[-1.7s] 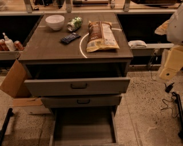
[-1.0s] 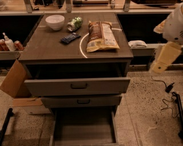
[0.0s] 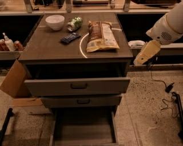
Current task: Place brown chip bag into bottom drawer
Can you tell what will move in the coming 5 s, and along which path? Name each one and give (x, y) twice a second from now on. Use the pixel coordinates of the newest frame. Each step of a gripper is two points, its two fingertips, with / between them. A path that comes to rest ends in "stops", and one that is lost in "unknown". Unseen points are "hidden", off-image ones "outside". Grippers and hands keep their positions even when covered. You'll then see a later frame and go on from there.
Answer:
robot gripper with yellow fingers: (136, 64)/(147, 34) (130, 55)/(144, 30) (125, 50)/(141, 29) (121, 47)/(138, 28) (116, 44)/(134, 27) (111, 42)/(128, 26) (105, 40)/(122, 26) (100, 38)/(117, 25) (96, 35)/(112, 24) (92, 33)/(109, 25) (90, 35)/(107, 27)

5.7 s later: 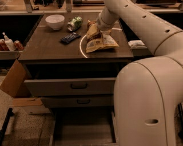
brown chip bag: (100, 36) (100, 35) (100, 34) (100, 34) (102, 30) (104, 24) (105, 22) (101, 27) (94, 33) (93, 34) (88, 39)
robot gripper with yellow fingers: (87, 38)/(105, 31) (89, 38)/(104, 33) (91, 37)/(103, 33) (94, 36)/(101, 33) (98, 32)/(103, 30) (101, 27)/(106, 25) (102, 25)/(107, 23) (99, 30)/(103, 28) (94, 37)/(98, 34) (93, 38)/(97, 35) (88, 43)/(92, 39)

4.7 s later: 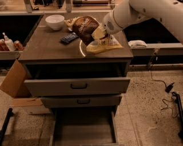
brown chip bag: (93, 35) (87, 41) (82, 47) (80, 57) (77, 70) (73, 81) (70, 90) (71, 96) (73, 96) (74, 96) (74, 101)
robot gripper with yellow fingers: (92, 38)/(97, 35) (87, 45)/(91, 41) (83, 50)/(87, 46) (82, 61)/(85, 57) (80, 74)/(83, 70) (76, 85)/(79, 80) (73, 93)/(76, 88) (73, 99)/(75, 94) (75, 99)/(77, 94) (76, 99)/(79, 94) (76, 104)/(78, 99)

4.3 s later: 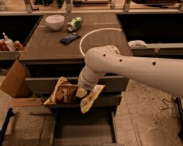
brown chip bag: (74, 95) (74, 99) (73, 104) (72, 110) (72, 112) (73, 116) (73, 121) (73, 124) (73, 125) (73, 126) (73, 127)
robot gripper with yellow fingers: (77, 97)/(79, 92) (76, 102)/(78, 97) (75, 107)/(77, 102) (74, 112)/(76, 108) (74, 115)/(76, 110) (76, 119)/(77, 114) (77, 123)/(78, 119) (77, 127)/(78, 123) (77, 129)/(78, 124) (77, 129)/(78, 124) (76, 130)/(77, 125)

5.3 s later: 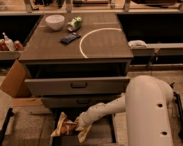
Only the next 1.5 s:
brown chip bag: (72, 128) (72, 131) (72, 133) (73, 133)
robot gripper with yellow fingers: (75, 130)/(76, 126) (74, 134)/(74, 122) (75, 139)/(75, 118) (77, 142)/(77, 115)

